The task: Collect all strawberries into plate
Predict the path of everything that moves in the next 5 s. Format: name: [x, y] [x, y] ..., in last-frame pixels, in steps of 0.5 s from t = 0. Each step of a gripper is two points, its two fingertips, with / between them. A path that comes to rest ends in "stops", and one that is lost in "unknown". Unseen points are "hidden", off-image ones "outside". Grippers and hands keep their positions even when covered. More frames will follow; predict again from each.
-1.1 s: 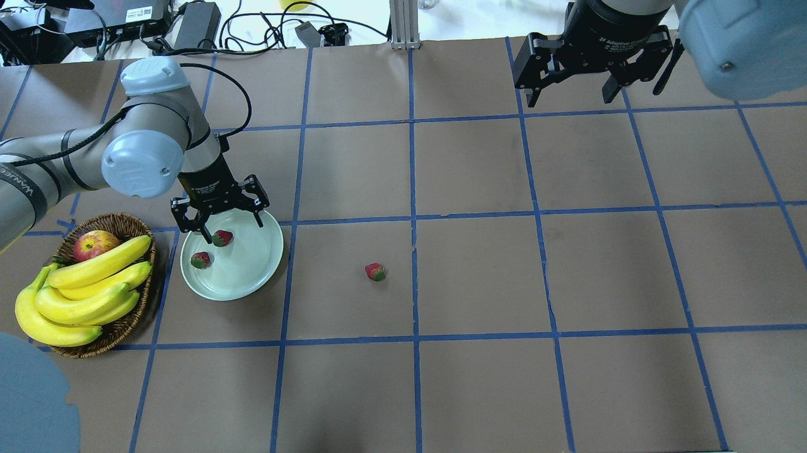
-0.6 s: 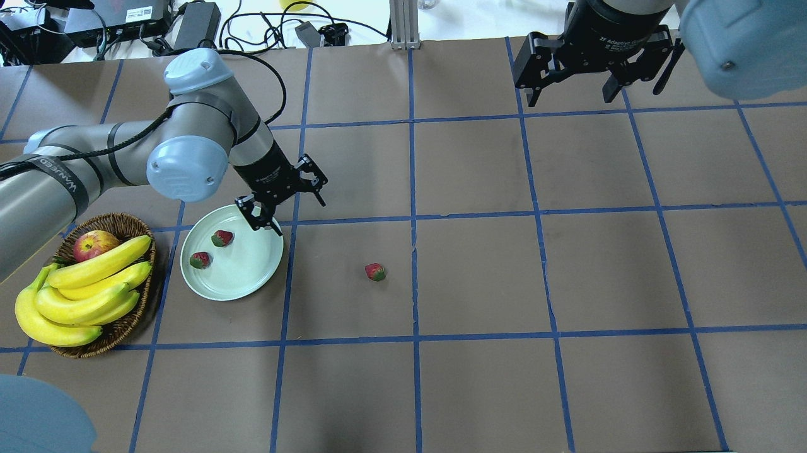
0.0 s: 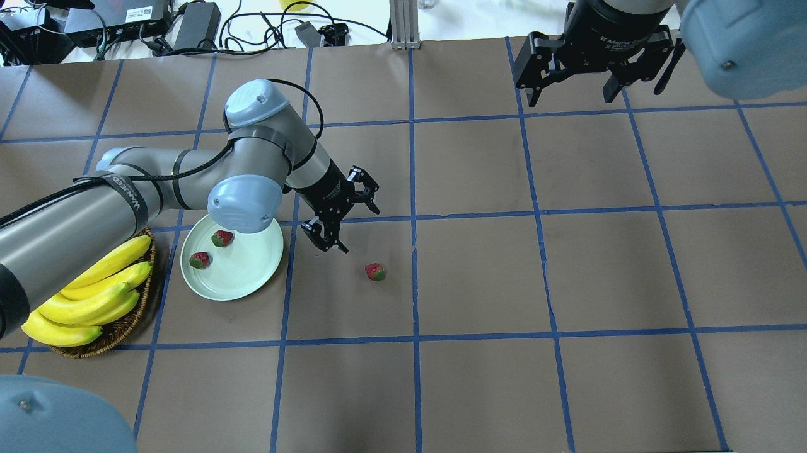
red strawberry: [376, 272] [376, 272] [376, 272] [376, 270] [374, 257] [321, 228] [264, 227] [243, 235] stops
robot's left gripper: [346, 248]/[374, 213] [356, 274]/[382, 239] [360, 280]/[386, 248] [372, 275]/[384, 260] [373, 262]/[382, 250] [321, 225]/[334, 216] [243, 235]/[259, 230] [238, 234]/[255, 230] [218, 226]/[265, 216] [209, 188]/[259, 175] [178, 143]/[232, 126]

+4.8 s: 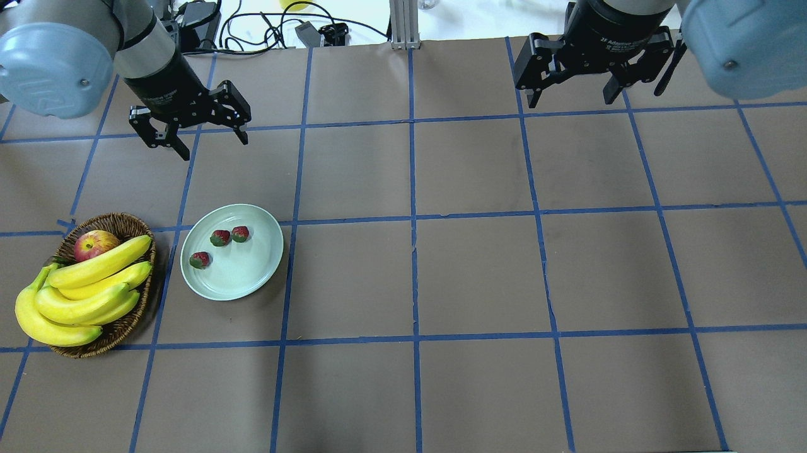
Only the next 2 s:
robot's left gripper: [191, 159]/[243, 143] [143, 101]/[204, 82] [132, 95]/[199, 80] [177, 123]/[241, 116] [176, 126]/[240, 120]

